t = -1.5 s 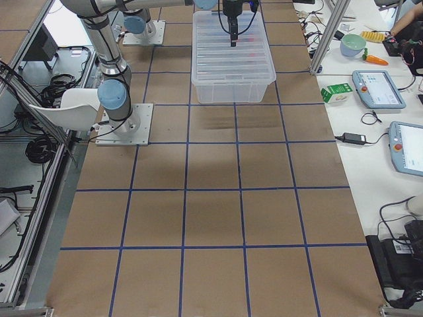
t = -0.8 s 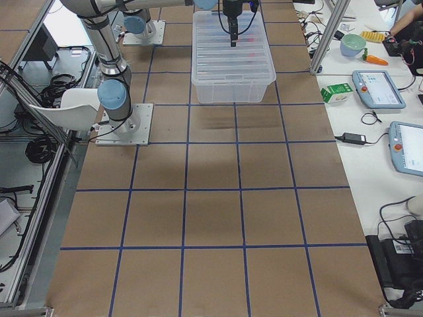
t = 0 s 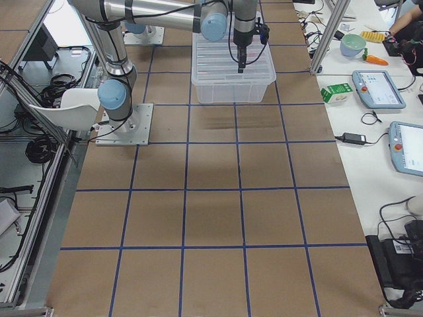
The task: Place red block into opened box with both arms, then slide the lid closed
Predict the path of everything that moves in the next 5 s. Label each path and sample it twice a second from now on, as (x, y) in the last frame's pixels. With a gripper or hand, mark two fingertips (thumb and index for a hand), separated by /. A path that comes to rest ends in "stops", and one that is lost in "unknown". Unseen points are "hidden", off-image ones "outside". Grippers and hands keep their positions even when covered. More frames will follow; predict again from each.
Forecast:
clear plastic box lid: (232, 46) (232, 46) (232, 47) (232, 49) (233, 54) (233, 60) (233, 65) (233, 70) (233, 71) stops
robot's left gripper: outside outside outside outside/(226, 0) (227, 1)/(227, 9) (229, 8)/(228, 15) (228, 12)/(227, 19) (227, 16)/(226, 22) (227, 18)/(225, 24) (226, 21)/(226, 24) (232, 10)/(231, 12)
robot's right gripper: (240, 57)/(240, 71) (240, 76)/(241, 89) (240, 79)/(242, 93) (241, 85)/(243, 99) (242, 90)/(245, 105) (243, 98)/(246, 113) (243, 105)/(246, 120) (242, 110)/(245, 126) (242, 112)/(244, 129) stops

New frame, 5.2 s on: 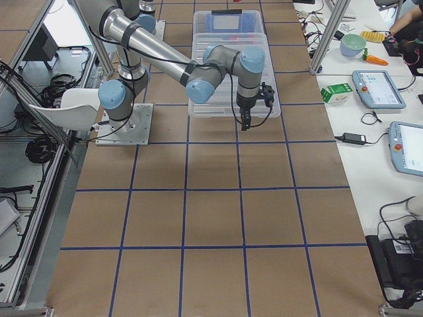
robot's left gripper: outside/(234, 0) outside outside (226, 14)/(226, 17) (222, 29)/(223, 32) (223, 37)/(223, 40) (223, 42)/(224, 45) (223, 44)/(223, 47) (225, 33)/(226, 41) (229, 9)/(230, 18) outside
robot's right gripper: (242, 114)/(244, 130) (245, 98)/(247, 115) (236, 76)/(237, 94) (236, 63)/(237, 80) (237, 45)/(236, 59) (237, 41)/(237, 55) stops

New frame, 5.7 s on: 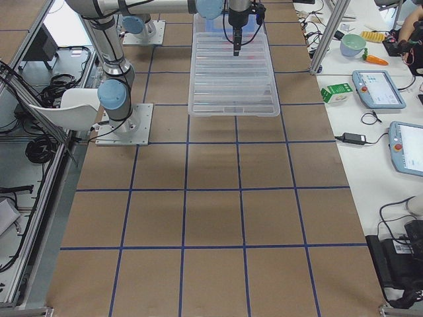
clear plastic box lid: (233, 74) (233, 74) (233, 74) (233, 74) (233, 73) (233, 73) (233, 69) (232, 61) (232, 54) (232, 48) (232, 46)
human hand: (399, 44)/(401, 48) (396, 42)/(396, 45) (393, 39)/(391, 41) (390, 37)/(387, 38) outside outside outside outside outside outside outside
robot's right gripper: (236, 42)/(236, 55) (240, 55)/(242, 69) (239, 89)/(244, 105) (236, 114)/(239, 131) (233, 119)/(236, 136) (233, 119)/(236, 136) (233, 116)/(235, 133) (234, 108)/(236, 124) (236, 95)/(238, 110) (237, 86)/(238, 100) (237, 84)/(239, 98)

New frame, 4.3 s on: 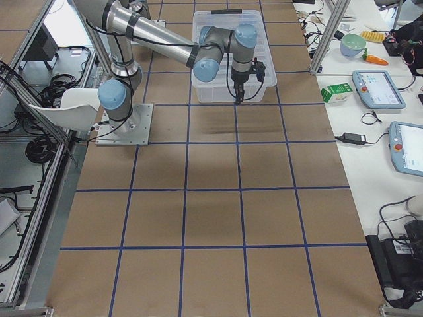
yellow toy corn: (373, 36) (373, 36) (373, 36) (372, 38) (370, 41) (368, 44) stops
human hand: outside outside (379, 9)/(377, 15) outside outside outside outside outside outside (400, 44)/(401, 48) (399, 44)/(400, 48)
robot's right gripper: (236, 89)/(238, 104) (237, 84)/(239, 99) (240, 83)/(241, 98) (242, 71)/(245, 86) (231, 53)/(232, 67) (226, 39)/(226, 52) stops

